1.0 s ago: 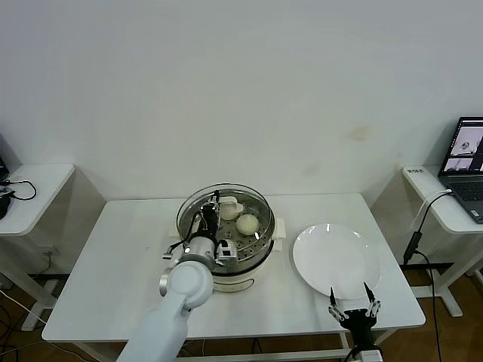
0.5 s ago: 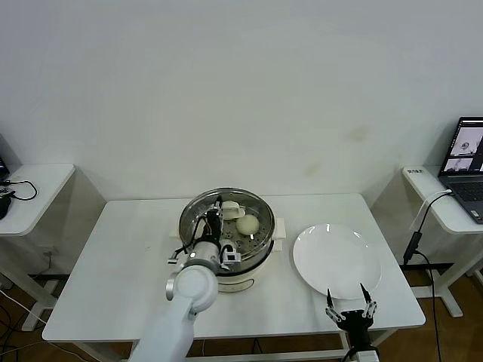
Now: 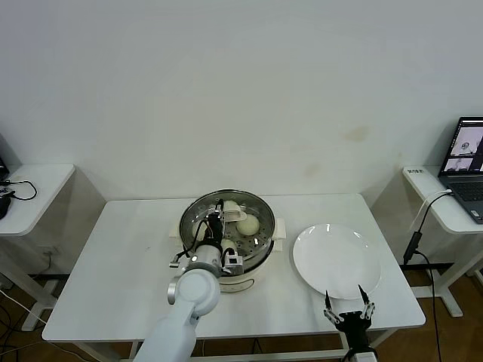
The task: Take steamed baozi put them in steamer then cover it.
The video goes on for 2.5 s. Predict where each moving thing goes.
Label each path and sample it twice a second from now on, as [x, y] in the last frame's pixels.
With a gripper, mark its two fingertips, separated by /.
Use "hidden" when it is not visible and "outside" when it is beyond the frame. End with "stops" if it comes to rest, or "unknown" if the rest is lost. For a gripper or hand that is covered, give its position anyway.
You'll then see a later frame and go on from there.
robot's left gripper: [224, 202]/[224, 204] [224, 198]/[225, 208] [218, 197]/[224, 219] [186, 219]/[211, 240] [128, 276]/[165, 281] [107, 305]/[144, 303]
robot's right gripper: [360, 286]/[329, 290] [359, 286]/[328, 290] [357, 287]/[326, 291] [356, 289]/[325, 294] [354, 294]/[323, 300] [352, 293]/[321, 299]

